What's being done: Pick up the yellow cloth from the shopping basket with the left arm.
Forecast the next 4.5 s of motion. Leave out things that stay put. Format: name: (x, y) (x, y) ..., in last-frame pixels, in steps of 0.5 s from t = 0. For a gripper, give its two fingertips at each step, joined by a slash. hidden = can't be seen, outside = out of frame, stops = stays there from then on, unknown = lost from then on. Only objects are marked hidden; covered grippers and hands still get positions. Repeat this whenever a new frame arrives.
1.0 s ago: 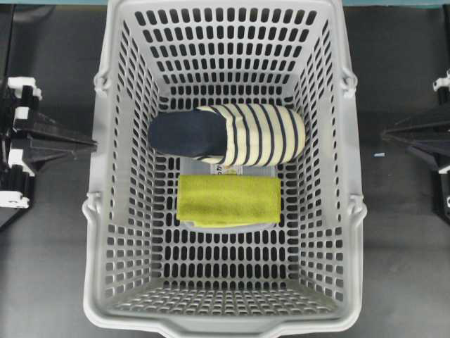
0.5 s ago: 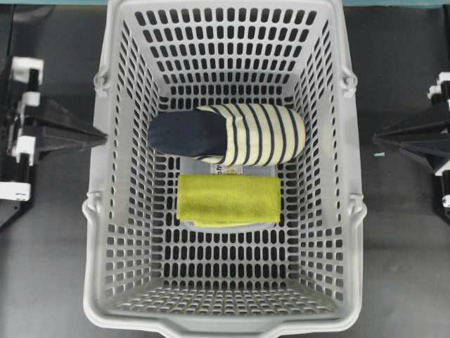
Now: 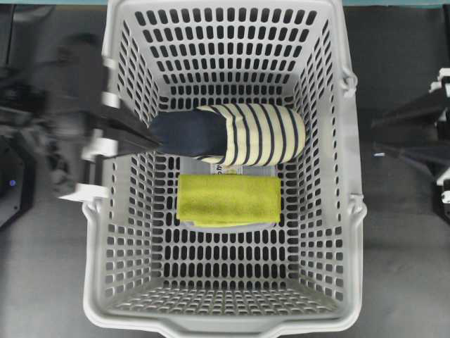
yellow cloth: (229, 201) (229, 201) (229, 201) (227, 203) (230, 188) (224, 178) (224, 178) (222, 178) (219, 178) (216, 179)
robot's left gripper: (178, 141)/(177, 146) (243, 151)/(238, 207) (247, 182)/(242, 227) (239, 204)/(238, 217) (247, 185)/(246, 200) (241, 167)/(239, 184) (240, 168)/(238, 185) (239, 167)/(237, 185) (238, 168)/(236, 185) (235, 170)/(233, 186)
robot's right gripper: (389, 148)/(388, 112) (390, 158)/(388, 102) (392, 157)/(389, 102) (392, 157)/(390, 102) stops

